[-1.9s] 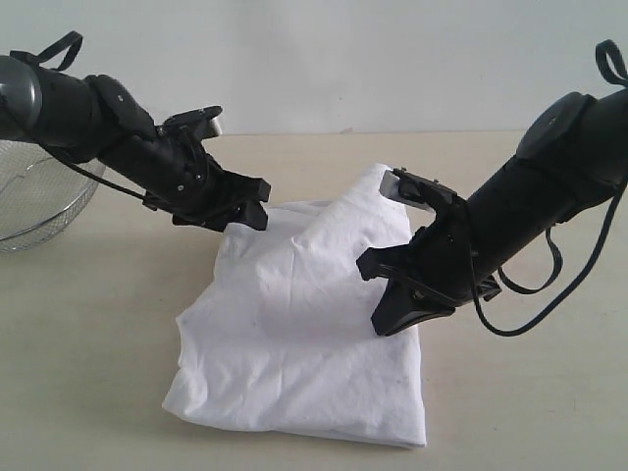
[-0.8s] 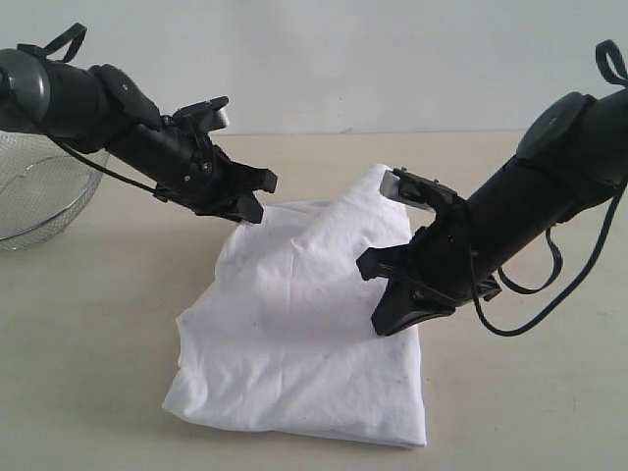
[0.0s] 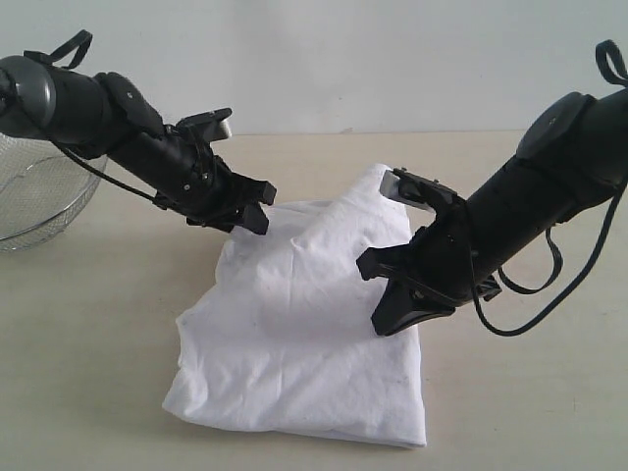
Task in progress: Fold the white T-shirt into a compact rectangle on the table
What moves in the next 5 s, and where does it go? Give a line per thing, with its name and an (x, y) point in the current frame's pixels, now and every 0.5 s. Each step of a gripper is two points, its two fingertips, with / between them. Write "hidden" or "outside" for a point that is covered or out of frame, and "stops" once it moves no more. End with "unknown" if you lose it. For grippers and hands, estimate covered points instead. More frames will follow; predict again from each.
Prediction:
robot's left gripper: (241, 231)/(268, 231) (251, 237)/(254, 237) (231, 227)/(234, 228) (225, 222)/(228, 222) (201, 194)/(228, 193) (233, 227)/(237, 227) (245, 281)/(248, 282) (245, 275)/(248, 275) stops
robot's right gripper: (373, 327)/(374, 327) (374, 327)/(374, 327) (374, 326)/(374, 326) (374, 326)/(374, 326) (374, 325)/(374, 326) (367, 273)/(367, 273) (349, 253)/(349, 253) (373, 252)/(374, 252) (352, 208)/(352, 209) (397, 207)/(398, 207) (380, 168)/(380, 168)

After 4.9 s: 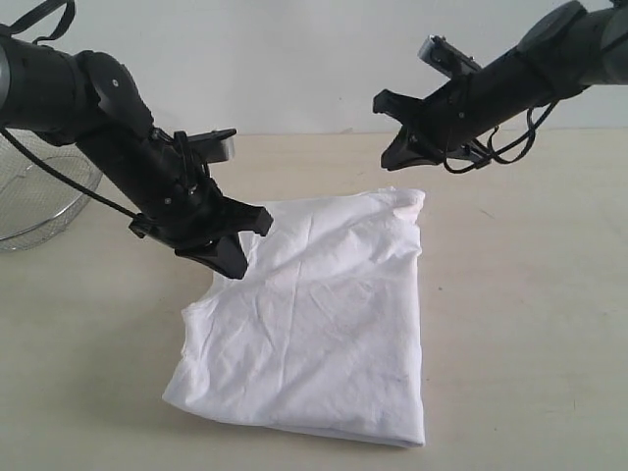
white T-shirt: (312, 318) (312, 318) (312, 318) (312, 318) (312, 318) (312, 318) (312, 318) (305, 316) (302, 311) (332, 287) (405, 236)
robot's left gripper: (242, 273)/(245, 273) (241, 273)/(244, 274) (221, 252)/(225, 252) (131, 302)/(135, 303) (92, 353)/(96, 354) (92, 353)/(97, 354) (93, 349)/(97, 350) (93, 349)/(97, 350) (93, 348)/(97, 349) (93, 348)/(97, 349) (94, 337)/(98, 338)
robot's right gripper: (383, 164)/(383, 164) (396, 219)/(396, 219) (412, 199)/(412, 199) (411, 257)/(423, 272) (418, 276)/(462, 311) (414, 300)/(457, 337) (373, 303)/(413, 340) (356, 302)/(387, 337) (364, 310)/(377, 326) (399, 271)/(401, 273) (469, 200)/(471, 202)

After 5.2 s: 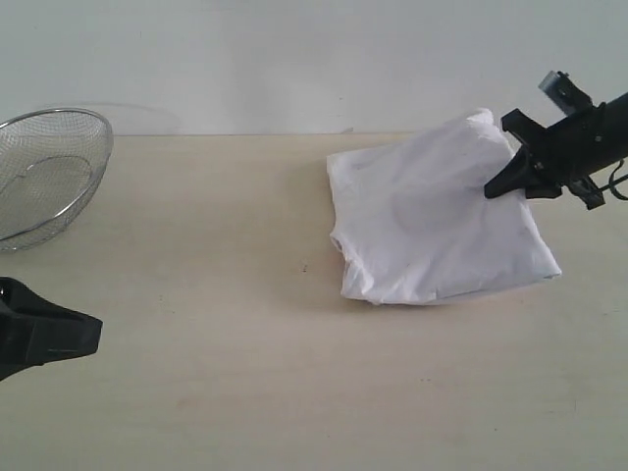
white T-shirt: (437, 217) (478, 217) (486, 213) stops
robot's left gripper: (94, 337)/(98, 338) (95, 335)/(99, 336) (96, 330)/(100, 330) (96, 329)/(100, 329) (96, 326)/(100, 326) (98, 318)/(103, 319) (110, 287)/(114, 287) (111, 292)/(115, 292) (105, 282)/(109, 282) outside outside
robot's right gripper: (490, 194)/(492, 196) (536, 219)/(538, 221) (542, 215)/(544, 217) (533, 204)/(566, 232) (562, 181)/(599, 205) outside (487, 233)/(488, 233) (433, 335)/(434, 335) (432, 327)/(432, 327) stops

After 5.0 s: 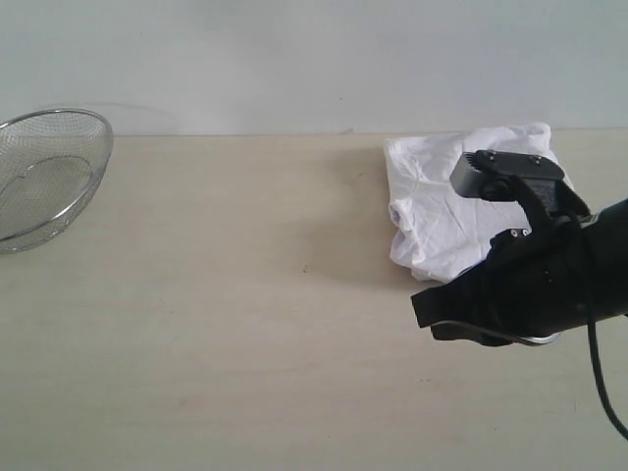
robot's right gripper: (431, 326)/(431, 326) (431, 325)/(431, 325) (431, 324)/(431, 324) (431, 324)/(431, 324) (446, 277)/(446, 277) outside outside outside outside outside outside

